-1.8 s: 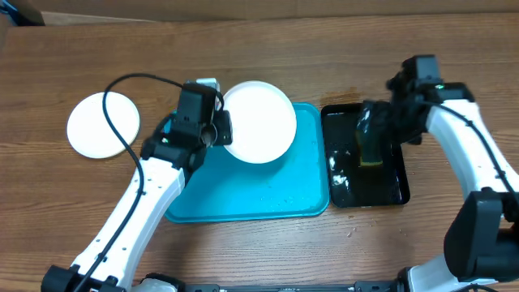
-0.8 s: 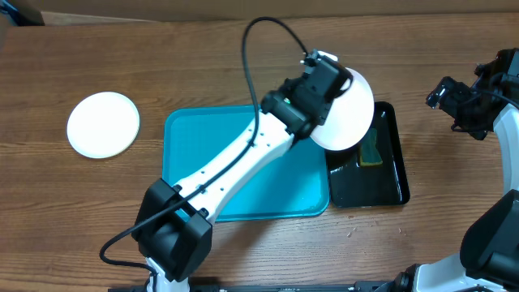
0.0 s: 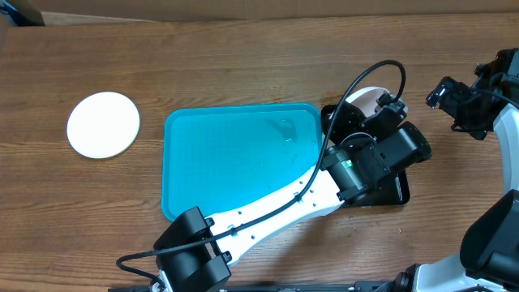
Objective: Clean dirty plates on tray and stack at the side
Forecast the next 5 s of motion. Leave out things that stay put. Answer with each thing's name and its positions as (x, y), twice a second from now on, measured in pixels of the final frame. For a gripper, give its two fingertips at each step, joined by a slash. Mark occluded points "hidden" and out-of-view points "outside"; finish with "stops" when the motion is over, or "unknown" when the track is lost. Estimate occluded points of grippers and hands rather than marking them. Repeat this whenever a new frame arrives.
white plate: (367, 121) (301, 100) (235, 79) (124, 99) (101, 114) (103, 125) stops
robot's left gripper: (341, 102)/(341, 102) (329, 101)/(330, 101) (205, 81)/(205, 81) (79, 124)/(79, 124) (80, 147)/(83, 142) (112, 126)/(123, 104) (153, 105)/(177, 85) (154, 106)/(181, 87) stops
robot's right gripper: (429, 99)/(462, 121) (429, 99)/(462, 121) (429, 99)/(462, 121) (429, 99)/(462, 121) (429, 99)/(462, 121) (429, 99)/(462, 121) (429, 99)/(462, 121) (429, 99)/(462, 121) (411, 78)/(451, 95) (424, 133)/(484, 123) (451, 157)/(510, 153)

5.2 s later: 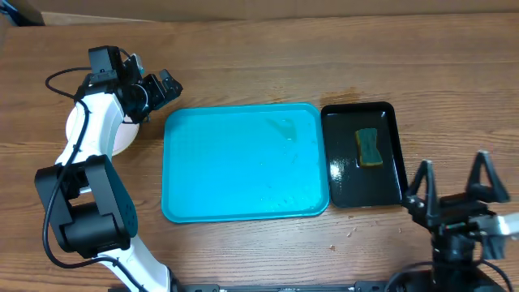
robot's left gripper: (153, 106)/(180, 87) (153, 106)/(180, 87) (153, 106)/(180, 87) (153, 106)/(180, 87) (154, 106)/(181, 88) (128, 61)/(174, 51) (146, 166)/(190, 164) (129, 157)/(178, 165) (137, 163)/(178, 160) (143, 172)/(186, 170) (143, 172)/(186, 170)
robot's right gripper: (427, 159)/(480, 152) (386, 158)/(427, 156) (378, 164)/(419, 163) stops

